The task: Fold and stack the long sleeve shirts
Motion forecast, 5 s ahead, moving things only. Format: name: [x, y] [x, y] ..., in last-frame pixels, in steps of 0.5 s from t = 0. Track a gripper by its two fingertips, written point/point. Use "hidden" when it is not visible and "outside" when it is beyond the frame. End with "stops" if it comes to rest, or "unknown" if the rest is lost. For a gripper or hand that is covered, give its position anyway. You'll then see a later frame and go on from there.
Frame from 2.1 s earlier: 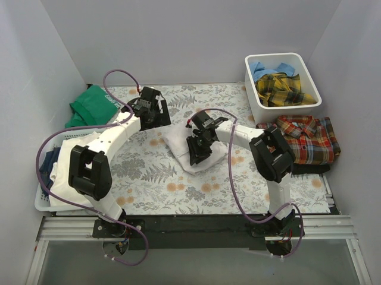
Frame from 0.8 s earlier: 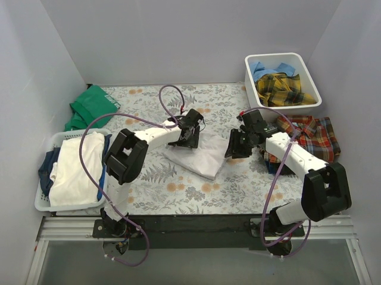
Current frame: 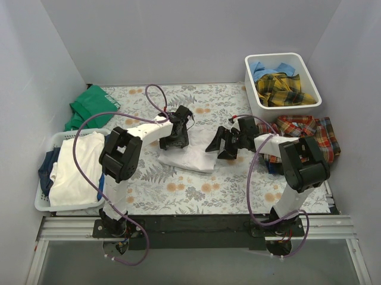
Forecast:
white collared shirt: [189, 150] [189, 150] [189, 150] [192, 151] [216, 144] [239, 119] [224, 114] [215, 130] [209, 144] [207, 146] [204, 153]
robot's left gripper: [166, 149]/[181, 147] [167, 152]/[182, 150] [166, 153]/[181, 151] [167, 152]/[182, 150] [158, 124]/[176, 119] [149, 122]/[166, 116] [128, 124]/[144, 115] [111, 124]/[126, 113] [137, 128]/[150, 120] [172, 144]/[184, 139] [171, 141]/[182, 136]
robot's right gripper: [206, 150]/[218, 157] [199, 144]/[208, 148] [199, 147]/[204, 149] [205, 151]/[205, 151] [230, 140]/[230, 140] [249, 105]/[249, 105] [211, 132]/[211, 132] [184, 156]/[192, 142] [206, 129]/[225, 121] [209, 152]/[209, 151] [203, 167]/[203, 167]

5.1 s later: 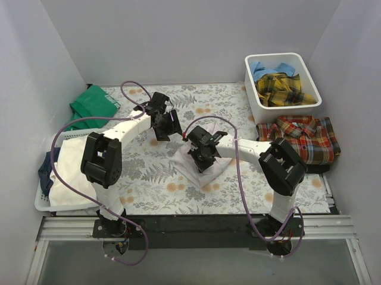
white collared shirt: [203, 156] [203, 158] [204, 156] [203, 155] [193, 152] [187, 151] [187, 151] [187, 151] [187, 151] [186, 150] [186, 146]
robot's left gripper: [170, 140]/[182, 135] [167, 141]/[179, 135] [191, 159]/[202, 157] [177, 172]/[189, 171] [160, 161]/[171, 160] [155, 140]/[171, 136] [164, 141]/[176, 138] [164, 138]/[177, 133] [167, 138]/[174, 135] [171, 135]/[172, 135] [168, 124]/[169, 124]
robot's right gripper: [200, 171]/[200, 171] [202, 146]/[202, 146] [223, 146]/[223, 146] [227, 147]/[227, 147] [231, 151]/[231, 151] [222, 153]/[223, 153] [214, 132]/[220, 132] [210, 129]/[218, 130] [208, 132]/[215, 134] [209, 132]/[209, 132] [208, 120]/[208, 120]

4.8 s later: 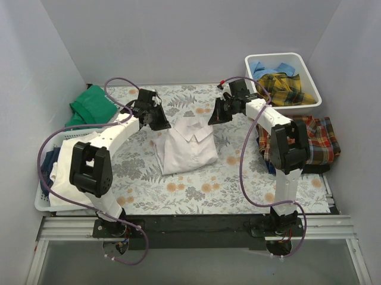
white collared shirt: [187, 146] [184, 145] [183, 150] [182, 149] [181, 149] [179, 150] [175, 152] stops
robot's left gripper: [170, 127]/[171, 126] [161, 136]/[162, 135] [157, 141]/[158, 140] [148, 141]/[157, 137] [170, 140]/[180, 136] [161, 161]/[171, 158] [149, 158]/[161, 155] [149, 161]/[161, 157] [147, 175]/[159, 171] [144, 155]/[163, 148] [133, 147]/[152, 136]
robot's right gripper: [209, 123]/[209, 123] [199, 121]/[199, 121] [194, 123]/[198, 124] [202, 118]/[209, 118] [200, 144]/[203, 144] [203, 154]/[204, 154] [199, 160]/[201, 160] [199, 157]/[200, 156] [202, 175]/[202, 175] [205, 163]/[208, 162] [201, 155]/[215, 154]

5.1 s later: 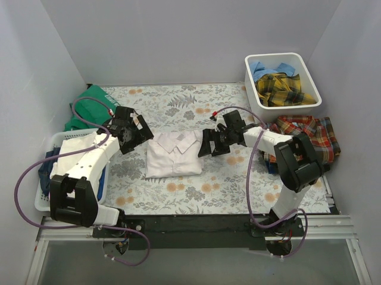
white collared shirt: [174, 154] [173, 154] [170, 154] [183, 155] [226, 147] [264, 138] [287, 138] [295, 137] stops
robot's left gripper: [133, 149]/[152, 138] [132, 152]/[149, 141] [130, 152]/[148, 140] [130, 150]/[147, 138] [135, 148]/[151, 136] [138, 148]/[153, 136] [140, 150]/[156, 139] [141, 149]/[156, 138] [141, 148]/[156, 137] [142, 145]/[158, 135] [146, 130]/[165, 125]
robot's right gripper: [199, 155]/[211, 155] [189, 151]/[198, 152] [191, 154]/[191, 155] [203, 155]/[203, 155] [243, 134]/[243, 134] [282, 130]/[282, 130] [314, 135]/[314, 135] [329, 133]/[329, 133] [325, 127]/[338, 136] [310, 111]/[325, 120] [269, 121]/[285, 124]

